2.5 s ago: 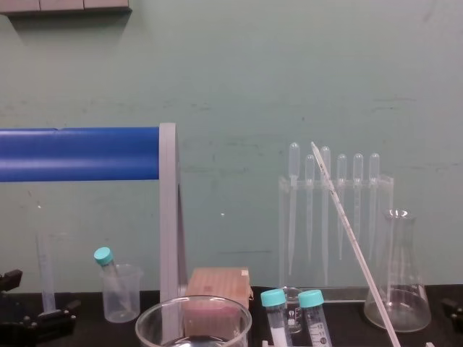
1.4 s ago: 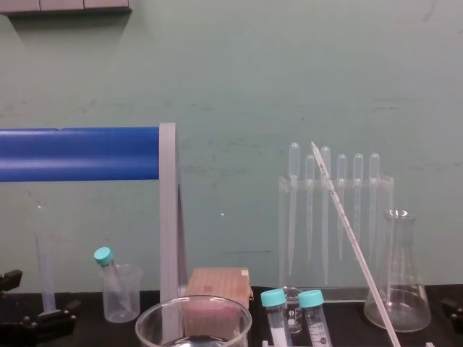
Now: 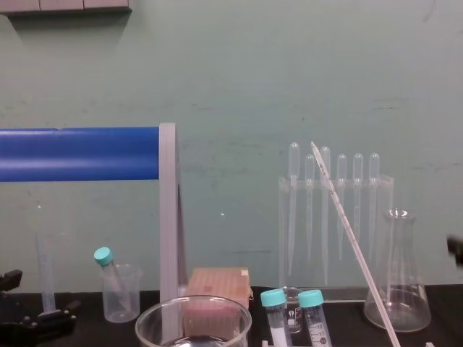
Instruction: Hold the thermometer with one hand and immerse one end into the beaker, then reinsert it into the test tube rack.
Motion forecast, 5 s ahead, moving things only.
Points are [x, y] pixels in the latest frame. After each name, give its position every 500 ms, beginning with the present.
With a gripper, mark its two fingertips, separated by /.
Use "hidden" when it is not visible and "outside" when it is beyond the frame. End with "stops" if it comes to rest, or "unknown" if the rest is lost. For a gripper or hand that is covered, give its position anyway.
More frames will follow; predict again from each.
glass thermometer: [360, 257] [360, 257] [360, 257] [360, 257] [360, 257] [360, 257] [360, 257] [360, 257] [360, 257] [360, 254] [361, 236]
right gripper: [450, 244]/[462, 228] [391, 111]/[449, 108] [314, 141]/[369, 143] [302, 190]/[352, 192] [299, 202]/[347, 203] [297, 211]/[344, 211] [297, 211]/[344, 210] [305, 210]/[340, 210] [319, 210]/[330, 210] [323, 208]/[328, 208] [326, 183]/[331, 183]

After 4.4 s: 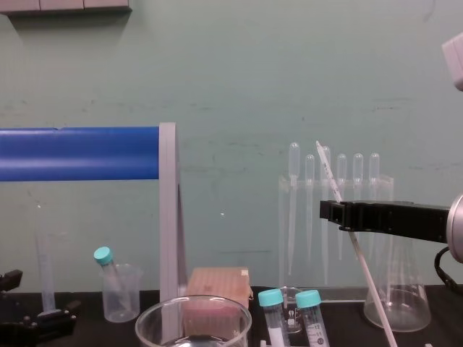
glass thermometer: [360, 256] [361, 249] [363, 187] [332, 130] [275, 111] [235, 135] [199, 168] [196, 180] [194, 192] [192, 202] [192, 202]
right gripper: [323, 210]/[328, 210] [324, 200]/[329, 200] [331, 115]/[336, 116] [311, 23]/[316, 26] [264, 1]/[269, 1] [217, 30]/[223, 31] [172, 67]/[178, 70] [169, 94]/[175, 96] [166, 120]/[172, 122] [163, 141]/[169, 143] [163, 140]/[169, 142]

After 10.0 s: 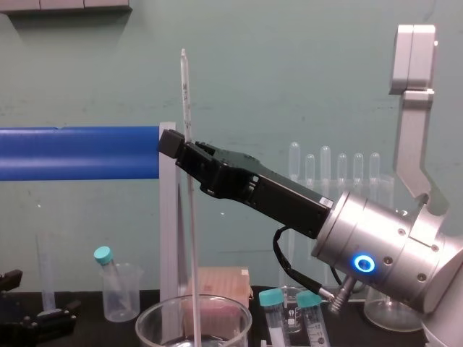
glass thermometer: [192, 202] [192, 202] [195, 188] [227, 163] [343, 137] [426, 140] [431, 174] [412, 198] [408, 214] [404, 229] [404, 232]
right gripper: [163, 140]/[169, 142] [163, 140]/[169, 142] [166, 116]/[172, 119] [202, 66]/[207, 69] [327, 25]/[332, 26] [412, 18]/[417, 21] [407, 92]/[412, 95] [387, 129]/[392, 132] [379, 155]/[384, 156] [375, 175]/[380, 176] [373, 179]/[378, 180]

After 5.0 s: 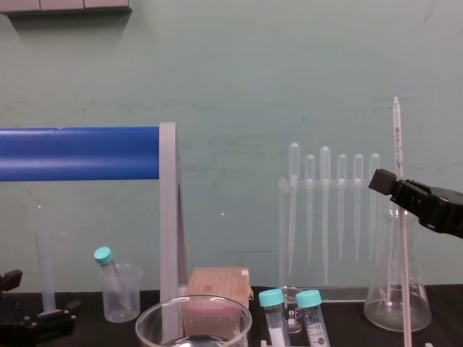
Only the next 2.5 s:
glass thermometer: [404, 232] [404, 231] [369, 253] [362, 256] stops
right gripper: [373, 179]/[378, 180] [373, 178]/[378, 179] [362, 175]/[382, 175] [359, 176]/[386, 176] [388, 181]/[426, 183] [419, 186]/[462, 189]

